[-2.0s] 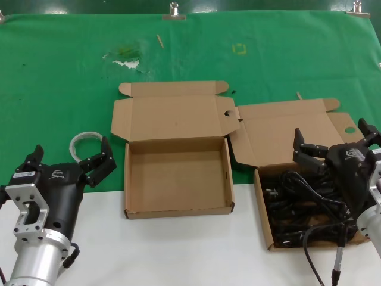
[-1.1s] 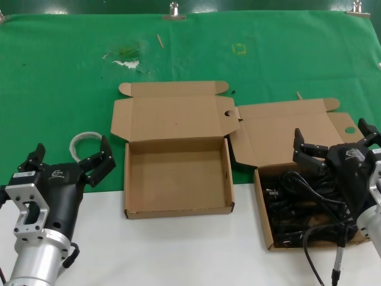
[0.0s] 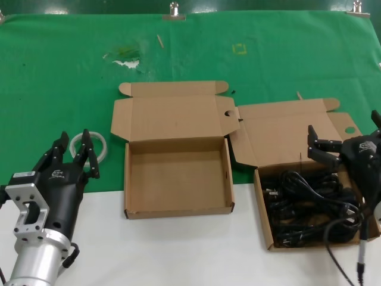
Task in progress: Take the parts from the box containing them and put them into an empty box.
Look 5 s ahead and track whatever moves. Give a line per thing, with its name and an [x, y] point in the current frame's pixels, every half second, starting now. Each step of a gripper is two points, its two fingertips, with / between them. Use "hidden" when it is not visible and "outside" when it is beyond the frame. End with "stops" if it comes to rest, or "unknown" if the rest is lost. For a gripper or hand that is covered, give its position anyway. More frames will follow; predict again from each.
robot's left gripper: [62, 135]/[86, 132] [71, 133]/[79, 132] stops
robot's right gripper: [311, 129]/[372, 114] [327, 121]/outside [320, 129]/[357, 75] [321, 179]/[341, 122] [317, 211]/[333, 159] [319, 223]/[333, 172] [321, 230]/[336, 180] [320, 223]/[336, 178] [317, 211]/[332, 174] [311, 208]/[320, 185] [310, 201]/[313, 192]

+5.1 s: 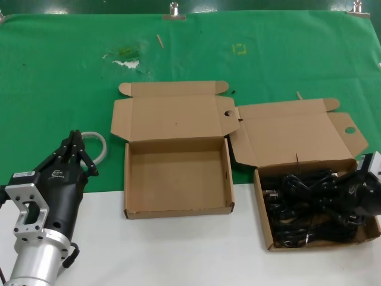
bundled black power cord: [323, 201] [327, 192] [313, 174] [272, 160] [226, 159] [196, 158] [176, 160] [171, 163] stops
robot's right gripper: [311, 200]/[313, 193] [319, 191]/[321, 185] [303, 174]/[305, 167] [265, 163]/[267, 156] [221, 162]/[221, 155] [190, 164]/[190, 157] [167, 163]/[167, 156] [163, 167]/[163, 160] [165, 159]/[166, 150] [166, 163]/[167, 145] [168, 172]/[171, 134]

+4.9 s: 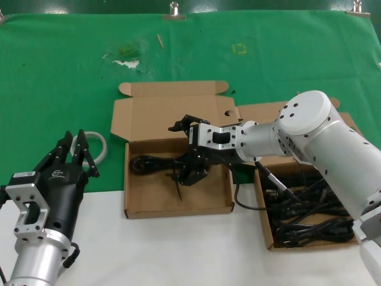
robot's left gripper: [71, 133]/[79, 132] [62, 135]/[87, 132] [52, 139]/[96, 134] [42, 144]/[103, 137] stops
robot's right gripper: [168, 170]/[170, 137] [166, 170]/[179, 123] [175, 158]/[203, 114] [201, 146]/[242, 111] [240, 137]/[292, 113] [289, 131]/[349, 120] [296, 130]/[357, 121] stops

